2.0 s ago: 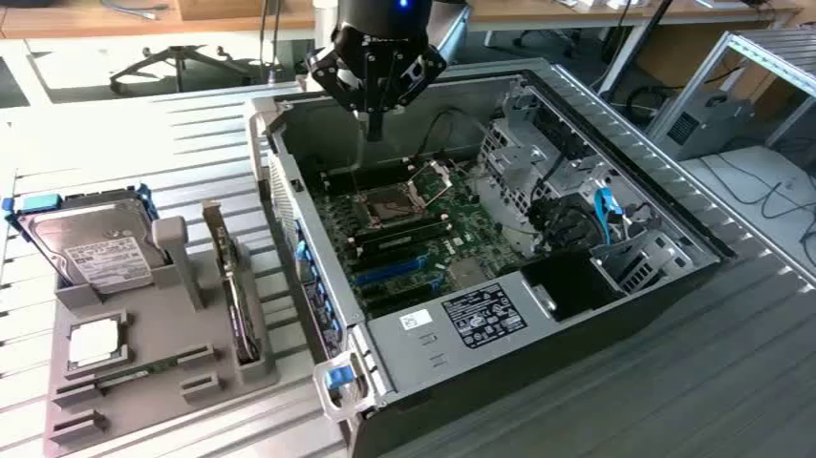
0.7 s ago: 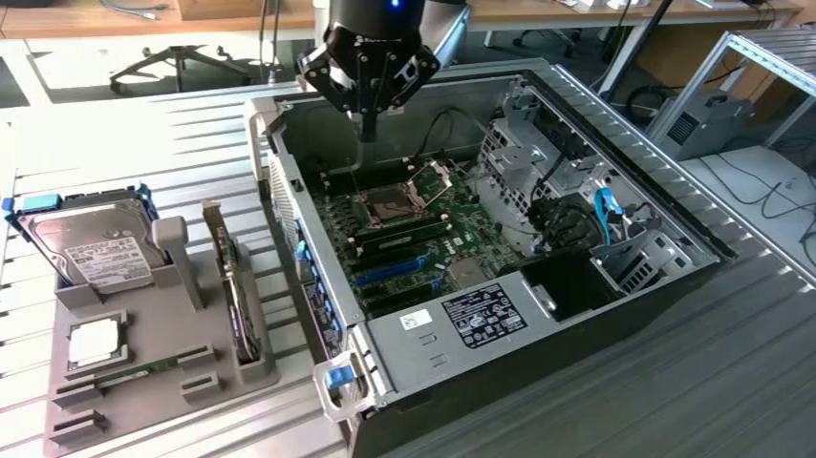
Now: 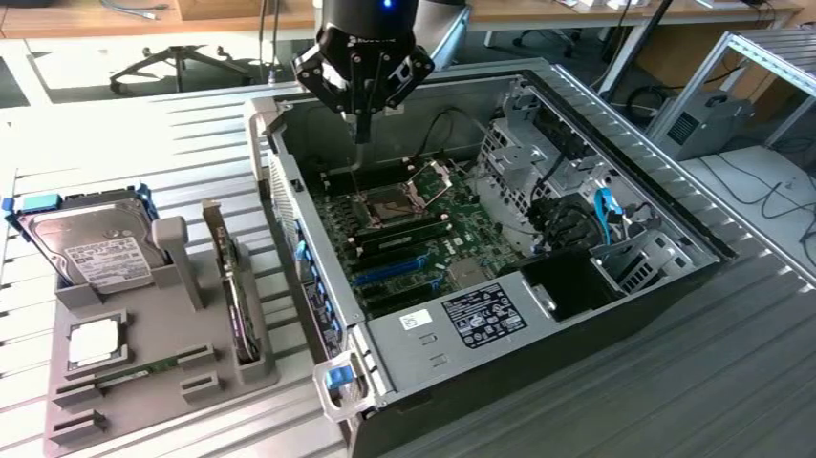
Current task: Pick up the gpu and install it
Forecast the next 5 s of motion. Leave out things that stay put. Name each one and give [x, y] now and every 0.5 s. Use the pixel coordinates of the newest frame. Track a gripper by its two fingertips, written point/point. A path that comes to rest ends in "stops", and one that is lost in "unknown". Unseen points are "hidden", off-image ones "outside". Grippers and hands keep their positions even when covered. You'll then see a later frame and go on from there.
gripper: [361, 137]/[360, 137] [358, 137]/[358, 137] [353, 138]/[353, 138] [348, 139]/[348, 139] [345, 139]/[345, 139] [343, 140]/[342, 140] [338, 141]/[337, 141] [334, 141]/[334, 141] [330, 142]/[329, 142] [327, 143]/[327, 143] [323, 143]/[322, 143]

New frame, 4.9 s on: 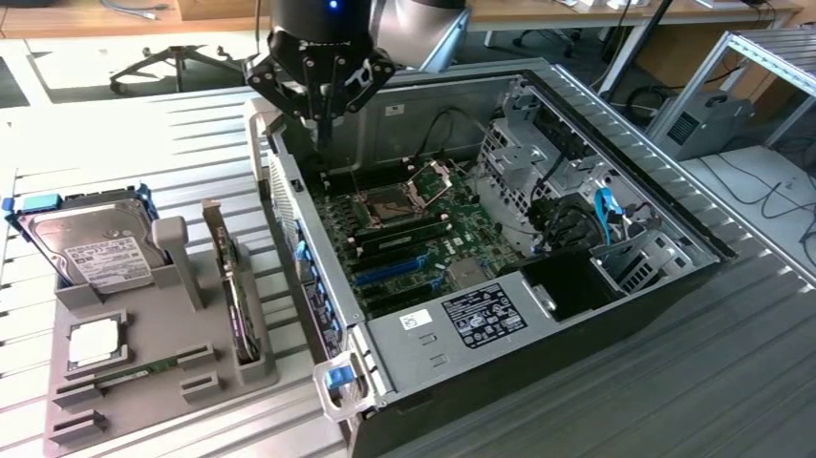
gripper: [324, 143]/[323, 143] [319, 144]/[319, 144] [315, 145]/[314, 145] [310, 145]/[310, 145] [305, 146]/[305, 146] [301, 147]/[300, 147] [295, 148]/[294, 148] [290, 149]/[289, 149] [285, 150]/[284, 150] [280, 151]/[279, 151] [274, 152]/[274, 152]

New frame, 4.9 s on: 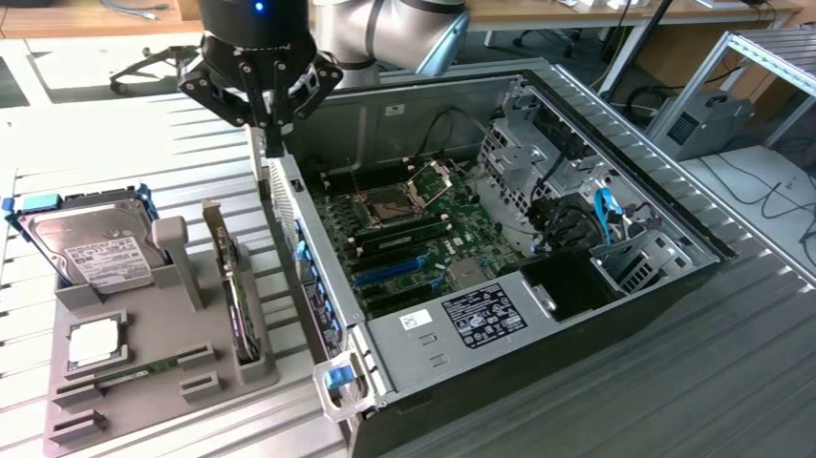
gripper: [276, 151]/[275, 151] [268, 153]/[267, 153] [262, 154]/[261, 154] [256, 155]/[256, 155] [250, 156]/[249, 156] [244, 157]/[244, 157] [238, 158]/[237, 158] [231, 159]/[230, 159] [225, 160]/[224, 160] [219, 161]/[218, 161] [214, 162]/[213, 162]

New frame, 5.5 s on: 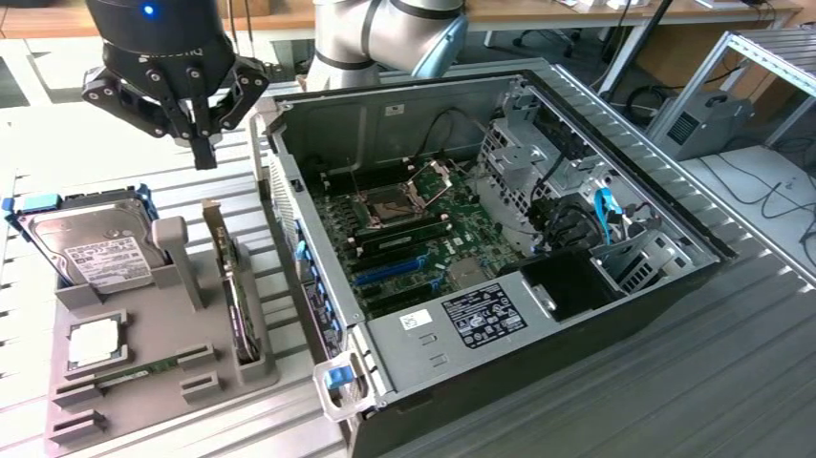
gripper: [208, 163]/[207, 163] [204, 164]/[203, 164] [204, 164]/[203, 164] [204, 165]/[204, 165] [205, 168]/[204, 168] [205, 170]/[205, 171] [206, 173]/[205, 173] [207, 175]/[206, 175] stops

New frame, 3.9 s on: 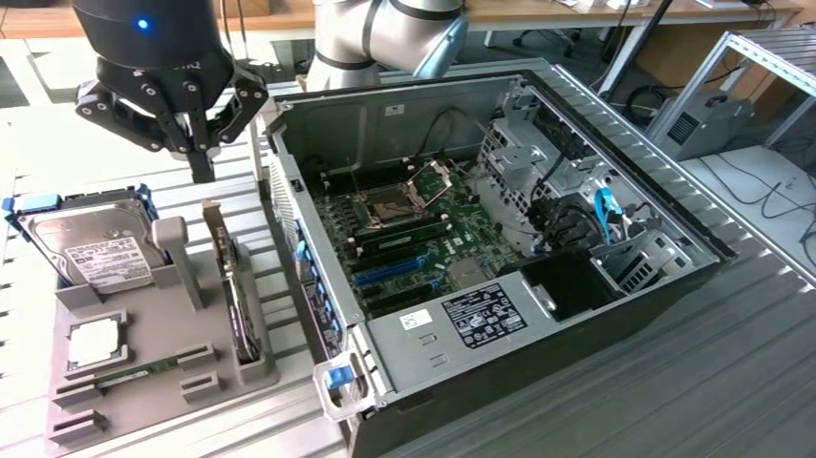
gripper: [207, 176]/[206, 176] [207, 178]/[207, 178] [208, 180]/[207, 180] [208, 182]/[208, 182] [209, 185]/[208, 185] [210, 188]/[209, 188] [211, 191]/[210, 191] [211, 192]/[210, 193] [212, 195]/[211, 195] stops

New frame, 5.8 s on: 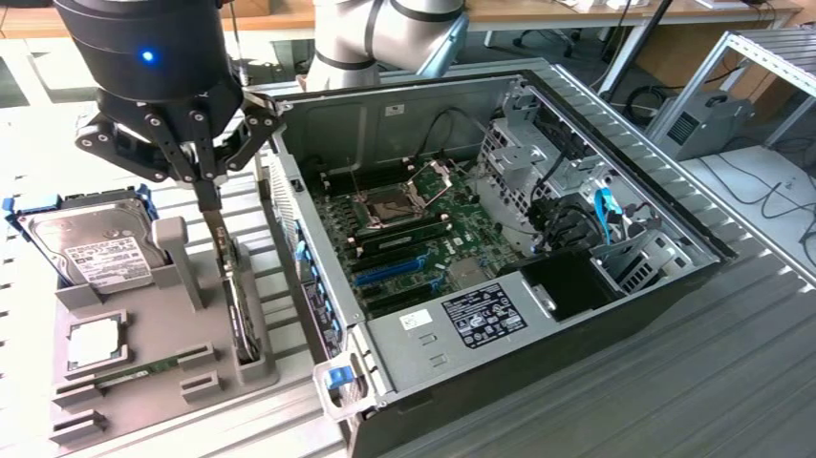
gripper: [214, 204]/[213, 204] [214, 206]/[214, 206] [215, 208]/[214, 208] [215, 210]/[215, 211] [216, 213]/[215, 213] [217, 216]/[216, 216] [217, 218]/[216, 218] [218, 221]/[217, 221] [218, 223]/[218, 223] stops

